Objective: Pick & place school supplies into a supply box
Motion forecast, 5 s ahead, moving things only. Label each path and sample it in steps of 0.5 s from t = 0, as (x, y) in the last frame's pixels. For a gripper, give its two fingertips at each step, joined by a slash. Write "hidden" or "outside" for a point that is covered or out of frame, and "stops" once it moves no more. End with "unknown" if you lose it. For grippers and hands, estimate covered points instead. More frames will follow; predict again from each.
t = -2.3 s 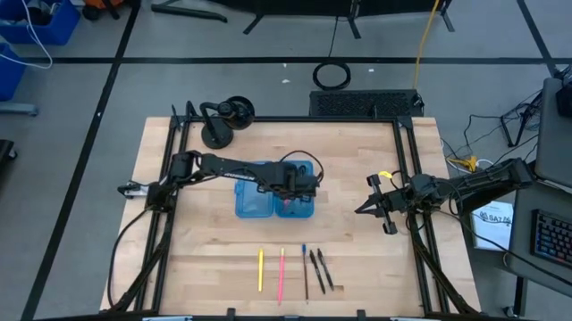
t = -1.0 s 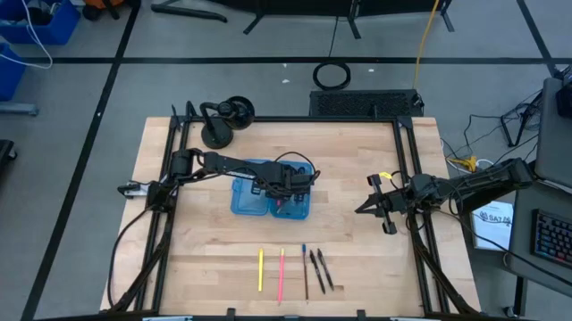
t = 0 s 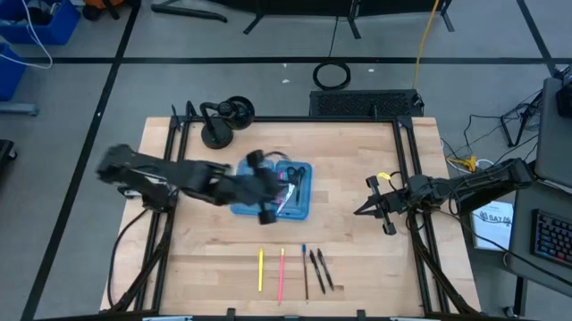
robot's left gripper: (290, 181)/(291, 183) (261, 205)/(261, 206) (244, 195)/(244, 196) (241, 182)/(241, 182) stops
robot's right gripper: (354, 213)/(354, 213) (352, 212)/(352, 212) (350, 200)/(350, 200) (348, 178)/(348, 178) (320, 218)/(320, 218) (318, 259)/(318, 259) (328, 265)/(329, 264) (321, 277)/(330, 270) (328, 279)/(336, 273) (327, 282)/(334, 277) (343, 272)/(347, 269)

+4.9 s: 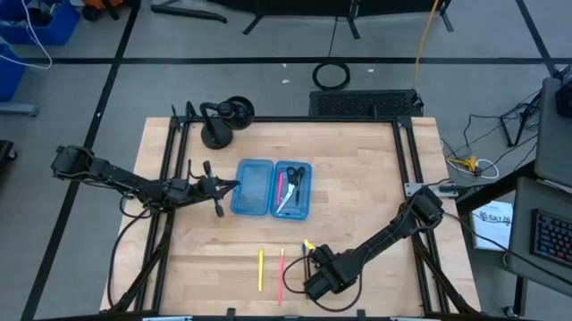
black pen: hidden hidden (324, 267) (312, 232) (299, 198) (294, 184) stops
robot's right gripper: (341, 275)/(346, 271) (339, 270)/(340, 268) (335, 258)/(336, 257) (303, 242)/(305, 242) (279, 187)/(281, 187) (288, 192)/(289, 192) (293, 189)/(294, 189) (291, 190)/(293, 190) (288, 190)/(293, 190) (290, 180)/(294, 177) (327, 189)/(328, 188)

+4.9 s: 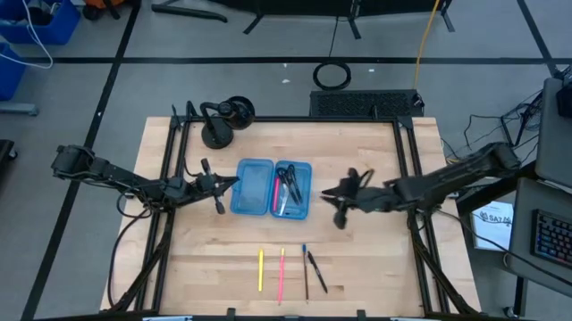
yellow marker: (260, 270) (260, 270) (260, 270) (260, 270) (260, 270) (260, 270) hidden hidden hidden hidden (267, 260)
robot's left gripper: (240, 178)/(240, 178) (242, 186)/(242, 186) (242, 186)/(242, 186) (243, 191)/(243, 192) (241, 199)/(241, 199) (262, 261)/(262, 261) (258, 271)/(259, 271) (261, 270)/(271, 274) (256, 273)/(265, 277) (256, 273)/(258, 275) (266, 265)/(267, 266)
robot's right gripper: (319, 193)/(320, 190) (341, 187)/(341, 187) (349, 183)/(349, 183) stops

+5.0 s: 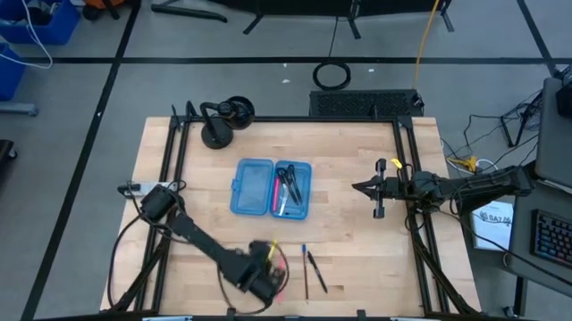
yellow marker: (267, 260) (275, 223) (283, 185) hidden hidden hidden hidden (280, 191) stops
robot's left gripper: (266, 265)/(267, 266) (281, 222)/(283, 223) (284, 190)/(285, 191) (280, 192)/(282, 193) (279, 193)/(284, 195) (280, 188)/(286, 191) (275, 234)/(275, 234) (278, 248)/(283, 251) (277, 247)/(289, 253) (279, 249)/(290, 255) (277, 251)/(283, 254)

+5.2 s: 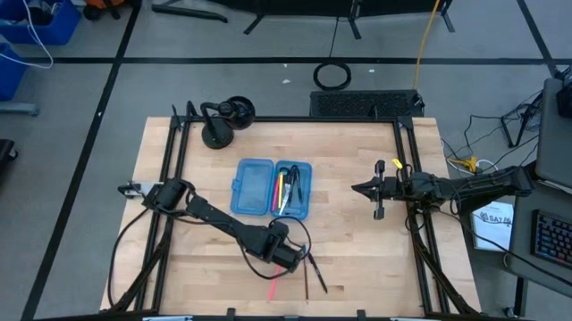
long pink pen: (276, 275) (268, 271) (265, 269) (271, 241) (276, 213) (282, 185) (282, 187) (284, 191) stops
robot's left gripper: (273, 252)/(279, 254) (276, 252)/(281, 257) (272, 245)/(275, 249) (281, 243)/(282, 244) (293, 200)/(294, 200) (288, 166)/(289, 166) (284, 171)/(285, 172) (281, 174)/(287, 177) (276, 173)/(283, 180) (236, 173)/(243, 183) (222, 158)/(224, 164)

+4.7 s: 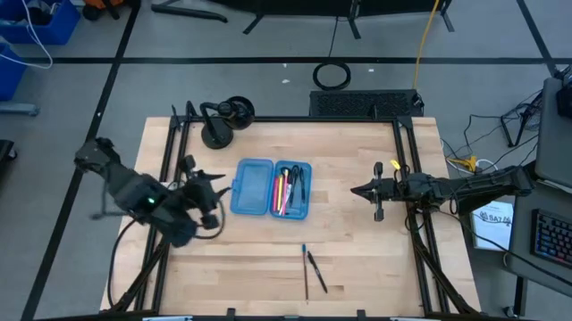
black pen: (317, 272) (317, 272) (317, 272) (317, 272) (317, 272) (317, 272) hidden (317, 272) (317, 272) (327, 271) (337, 270)
robot's left gripper: (227, 174)/(232, 185) (230, 159)/(230, 160) (236, 179)/(236, 179) (214, 186)/(214, 186) (221, 196)/(221, 196) (223, 180)/(223, 183) (221, 172)/(222, 175) stops
robot's right gripper: (351, 190)/(351, 190) (354, 185)/(354, 185) (356, 182)/(356, 182) (356, 180)/(356, 180) (336, 194)/(336, 194) (306, 231)/(306, 231) (303, 259)/(303, 259) (313, 274)/(318, 270) (311, 272)/(318, 267) (333, 265)/(338, 261) (343, 260)/(346, 257)

